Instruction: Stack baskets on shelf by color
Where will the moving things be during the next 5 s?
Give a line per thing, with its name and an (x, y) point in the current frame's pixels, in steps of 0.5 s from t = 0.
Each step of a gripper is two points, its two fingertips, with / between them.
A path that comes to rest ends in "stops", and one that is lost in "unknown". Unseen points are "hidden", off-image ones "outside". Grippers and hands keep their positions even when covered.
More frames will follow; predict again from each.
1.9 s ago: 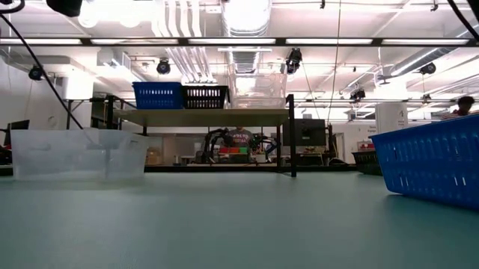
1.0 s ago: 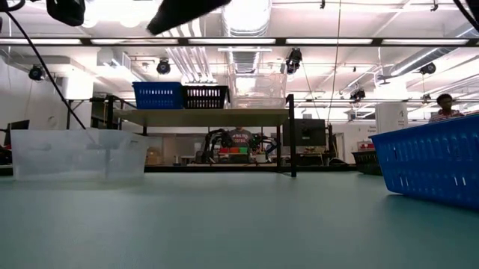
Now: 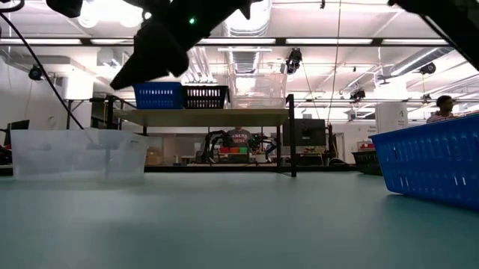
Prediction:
clear plastic bin: (79, 155) (79, 155) (94, 147) (101, 152) (112, 153) (125, 152) (139, 109) (179, 68) (225, 30) (250, 36) (256, 61)
robot's right gripper: (122, 77)/(124, 73) (126, 129)/(125, 121) (127, 136)/(124, 131) (111, 86)/(109, 83) (126, 128)/(123, 127) (118, 133)/(117, 133) (126, 73)/(126, 73) outside outside (229, 0)/(229, 0) (237, 36)/(237, 36)

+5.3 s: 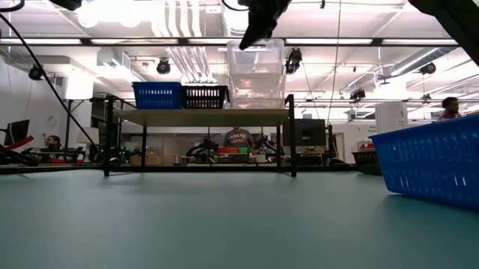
clear plastic bin: (256, 67) (257, 73) (257, 78) stops
robot's right gripper: (235, 46)/(235, 46) (240, 48)/(240, 50) (238, 35)/(238, 38) (226, 57)/(226, 57) (227, 47)/(227, 47) (229, 49)/(229, 49) (233, 58)/(233, 58) (224, 34)/(224, 34) (230, 43)/(237, 45) (235, 51)/(235, 52) (237, 58)/(238, 58)

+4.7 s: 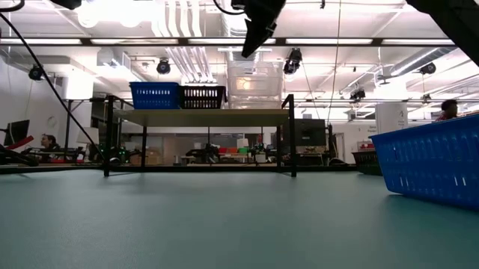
clear plastic bin: (255, 81) (255, 81) (255, 81) (256, 79) (258, 75) (259, 72) (257, 77) stops
robot's right gripper: (236, 54)/(237, 54) (237, 59)/(238, 60) (237, 58)/(237, 59) (236, 61)/(237, 61) (239, 54)/(239, 54) (243, 39)/(243, 39) (240, 45)/(240, 45) (243, 24)/(244, 27) (251, 13)/(250, 14) (257, 32)/(257, 32) (347, 69)/(347, 70)

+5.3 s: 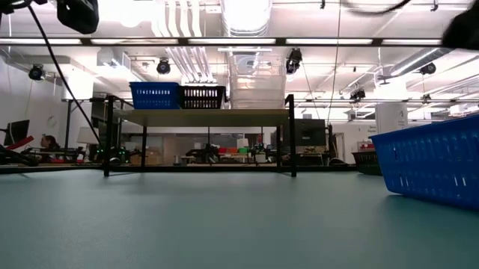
black slotted basket: hidden hidden hidden hidden (414, 31) (287, 11) (205, 17) (198, 47) (202, 80) (204, 95) (204, 95)
robot's right gripper: (472, 46)/(471, 47) outside outside outside outside outside outside (190, 38)/(190, 38) (189, 57)/(192, 56) (184, 43)/(185, 42) outside

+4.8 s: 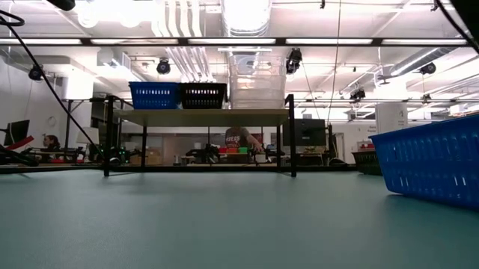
blue slotted basket: (433, 160) (433, 160) (433, 160) (433, 160) (421, 161) (375, 151) (308, 134) (242, 116) (195, 132) (168, 162) (168, 162)
robot's left gripper: outside outside outside outside outside outside outside outside outside outside (160, 16)/(160, 16)
robot's right gripper: (185, 2)/(185, 2) outside outside outside outside outside outside (341, 61)/(341, 61) (175, 102)/(175, 102) (201, 44)/(198, 49) (253, 1)/(249, 5)

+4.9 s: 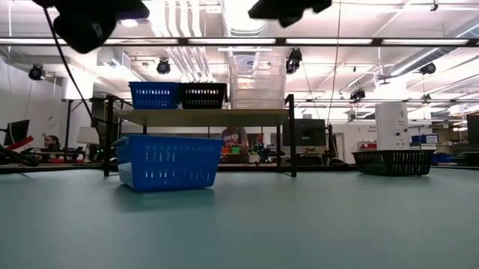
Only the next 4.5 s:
blue slotted basket: (168, 162) (168, 162) (171, 119) (174, 76) (175, 44) (170, 59) (166, 74) (162, 81) (158, 87) (155, 92)
robot's left gripper: outside (154, 64)/(154, 63) (194, 105)/(197, 99) (196, 128)/(197, 128) outside (143, 25)/(143, 25) (157, 55)/(157, 55) (155, 59)/(155, 59) (153, 60)/(151, 61) (162, 24)/(160, 22)
robot's right gripper: (245, 9)/(241, 14) (282, 3)/(276, 8) (285, 4)/(279, 10) (286, 5)/(280, 11) (290, 14)/(285, 18) (288, 10)/(283, 14) (288, 10)/(283, 14) (288, 10)/(283, 14) (287, 10)/(282, 14) (289, 14)/(284, 18)

